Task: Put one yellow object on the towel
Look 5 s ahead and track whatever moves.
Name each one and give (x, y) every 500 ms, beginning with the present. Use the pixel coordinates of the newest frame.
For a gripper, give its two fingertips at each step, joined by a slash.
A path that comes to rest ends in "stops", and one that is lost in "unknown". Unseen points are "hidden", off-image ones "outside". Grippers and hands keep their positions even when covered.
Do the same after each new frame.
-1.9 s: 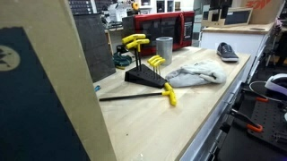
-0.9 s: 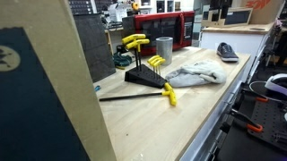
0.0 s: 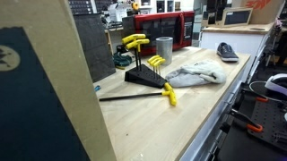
gripper: (218, 21)/(211, 24) (202, 24)/(198, 29) (185, 23)/(182, 28) (167, 20)/(167, 23) (158, 23)/(161, 25) (156, 24)/(159, 28) (144, 28)/(150, 33) (134, 27)/(141, 33) (131, 33)/(139, 36) (132, 35)/(140, 38) (133, 37)/(135, 38)

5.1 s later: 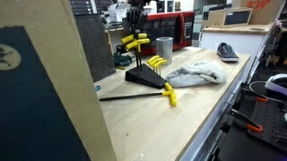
large yellow T-handle hex key: (135, 48) (135, 48) (134, 49) (134, 48) (130, 40) (130, 28) (148, 22) (166, 21) (181, 37) (198, 48) (198, 43)
gripper: (133, 37)/(135, 38) (132, 37)/(135, 38) (131, 39)/(133, 39) (132, 38)/(134, 38) (126, 28)/(129, 28) (125, 15)/(128, 15) (142, 7)/(145, 7) (160, 9)/(164, 8) (172, 31)/(177, 29) (194, 43)/(199, 40) (209, 38)/(213, 34)

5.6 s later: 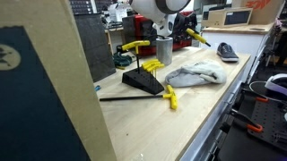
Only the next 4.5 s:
large yellow T-handle hex key: (198, 38) (193, 50) (188, 62) (187, 66) stops
gripper: (193, 38)/(196, 34) (187, 44)/(191, 40) (183, 45)/(194, 34) (173, 38)/(190, 27) (157, 32)/(176, 27) (138, 28)/(153, 28) (126, 21)/(139, 25) (126, 6)/(135, 7) outside outside

